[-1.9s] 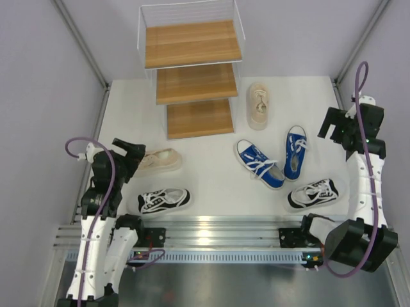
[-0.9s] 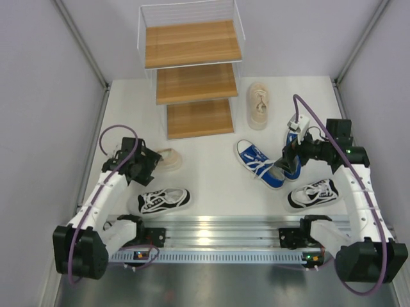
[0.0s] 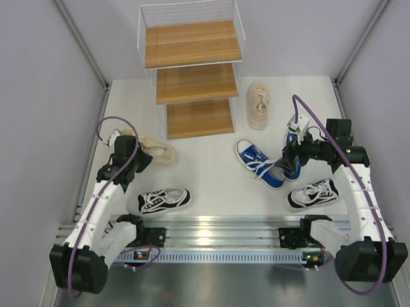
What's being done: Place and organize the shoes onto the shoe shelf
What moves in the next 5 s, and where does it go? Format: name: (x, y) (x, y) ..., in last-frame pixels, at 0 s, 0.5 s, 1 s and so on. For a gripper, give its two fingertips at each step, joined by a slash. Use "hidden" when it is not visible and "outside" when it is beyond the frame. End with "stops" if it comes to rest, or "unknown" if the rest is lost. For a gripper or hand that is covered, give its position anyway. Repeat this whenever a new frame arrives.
beige sneaker: (145, 145) (168, 153) (187, 150) (197, 136) (198, 125) (197, 124) (195, 125) (195, 125) (195, 125) (195, 122) (196, 115)
three-tier wooden shoe shelf: (193, 72) (193, 72) (193, 72) (193, 72) (192, 68) (192, 65) (192, 65) stops
robot's left gripper: (150, 158)/(150, 158) (165, 167)/(165, 166) (187, 170)/(187, 170) (190, 147)/(190, 147) (187, 135)/(188, 135) (187, 130)/(188, 130) (184, 128)/(193, 129) (184, 146)/(191, 145) (192, 158)/(196, 157) (193, 149)/(197, 148) (192, 132)/(196, 130)

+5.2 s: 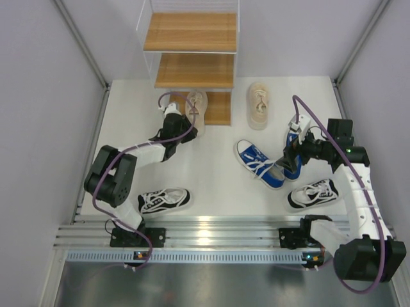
beige sneaker: (258, 106) (258, 106) (258, 106) (258, 106) (258, 106) (258, 106) (269, 114) (262, 130) (231, 156) (218, 133) (217, 117)
robot's left gripper: (192, 132)/(196, 130) (191, 128)/(197, 125) (186, 126)/(199, 122) (162, 136)/(179, 132) (136, 151)/(156, 144) (137, 154)/(157, 146) (139, 155)/(158, 146) (140, 154)/(160, 146) (141, 154)/(161, 147) (139, 155)/(158, 148) (138, 156)/(158, 148)
robot's right gripper: (277, 161)/(289, 144) (277, 161)/(289, 144) (274, 160)/(285, 142) (273, 127)/(273, 107) (261, 121)/(260, 104) (261, 126)/(260, 117) (265, 128)/(265, 128) (263, 150)/(263, 149) (238, 171)/(238, 171) (216, 141)/(216, 140) (216, 129)/(216, 128)

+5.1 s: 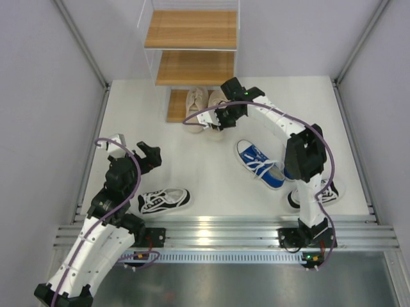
black and white sneaker: (160, 201) (160, 201) (160, 201) (160, 201) (160, 201) (160, 201) (160, 197) (167, 159) (194, 157) (219, 154) (229, 151)
robot's left gripper: (138, 156)/(158, 148) (139, 156)/(158, 148) (139, 156)/(158, 148) (140, 156)/(159, 148) (149, 167)/(162, 151) (164, 186)/(173, 166) (165, 197)/(172, 184) (172, 163)/(172, 163) (200, 166)/(200, 166) (229, 163)/(229, 163) (232, 161)/(233, 162)
robot's right gripper: (217, 128)/(217, 128) (216, 122)/(216, 122) (216, 122)/(216, 121) (217, 127)/(212, 114) (225, 135)/(222, 113) (247, 163)/(250, 146) (247, 162)/(250, 145) (247, 163)/(251, 146) (235, 144)/(243, 138) (229, 133)/(242, 137) (223, 137)/(225, 138)

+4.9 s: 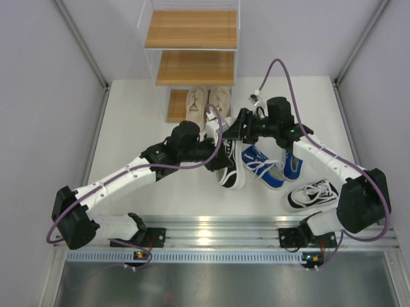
black and white sneaker: (230, 153) (232, 144) (241, 132) (247, 122) (247, 118) (247, 117) (241, 121) (202, 110) (186, 92) (186, 77) (187, 72)
robot's left gripper: (233, 163)/(233, 163) (214, 143)/(228, 150) (223, 147)/(232, 149) (232, 149)/(240, 149) (231, 149)/(240, 149) (238, 144)/(246, 143) (232, 144)/(235, 141) (199, 136)/(201, 133) (180, 117)/(182, 112) (185, 97)/(188, 91) (185, 92)/(187, 86)
robot's right gripper: (222, 136)/(230, 139) (238, 124)/(239, 127) (244, 105)/(244, 107) (247, 103)/(247, 106) (248, 98)/(248, 101) (246, 98)/(246, 101) (243, 103)/(243, 106) (241, 109)/(242, 115) (250, 109)/(252, 113) (254, 109)/(256, 113) (256, 112)/(257, 115)

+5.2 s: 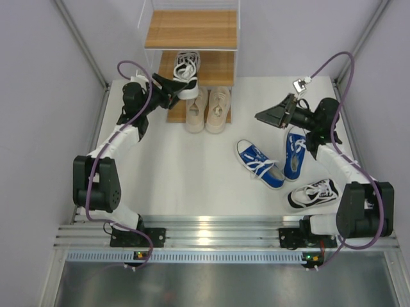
black and white sneaker: (315, 194) (315, 194) (315, 194) (315, 194) (315, 194) hidden (256, 174) (232, 184) (218, 185) (213, 179) (207, 173)
robot's left gripper: (183, 93)/(186, 84) (174, 94)/(178, 80) (168, 97)/(176, 85) (154, 129)/(167, 122) (160, 145)/(172, 138) (171, 155)/(180, 147) (190, 160)/(198, 151) (212, 167)/(222, 157) (224, 170)/(228, 167) (203, 167)/(208, 164) (199, 156)/(203, 153)
robot's right gripper: (256, 114)/(258, 117) (256, 125)/(261, 124) (259, 134)/(266, 125) (283, 164)/(289, 147) (306, 199)/(307, 181) (309, 173)/(309, 172) (266, 164)/(266, 163) (225, 186)/(225, 186) (214, 188)/(213, 187) (223, 193)/(211, 168) (224, 208)/(217, 186)

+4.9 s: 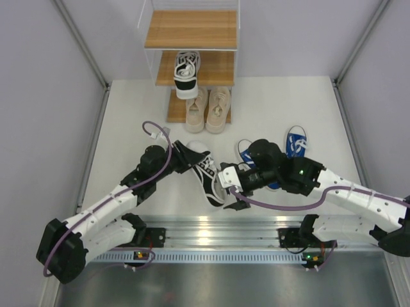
black and white sneaker: (207, 174) (206, 170) (213, 152) (213, 124) (213, 94) (213, 81) (216, 77) (217, 74) (213, 73) (216, 70) (218, 67)
robot's left gripper: (200, 158)/(205, 156) (200, 153)/(203, 150) (182, 145)/(191, 137) (141, 146)/(157, 138) (135, 155)/(151, 146) (136, 155)/(151, 146) (138, 157)/(154, 148) (139, 157)/(155, 148) (141, 156)/(157, 147) stops
robot's right gripper: (223, 206)/(215, 182) (222, 207)/(216, 189) (223, 187)/(222, 187) (218, 146)/(218, 145) (218, 124)/(217, 124) (214, 111)/(214, 111) (213, 104)/(213, 104) (210, 101)/(210, 100) (212, 100)/(212, 99) (214, 93)/(214, 93) (213, 90)/(213, 87)

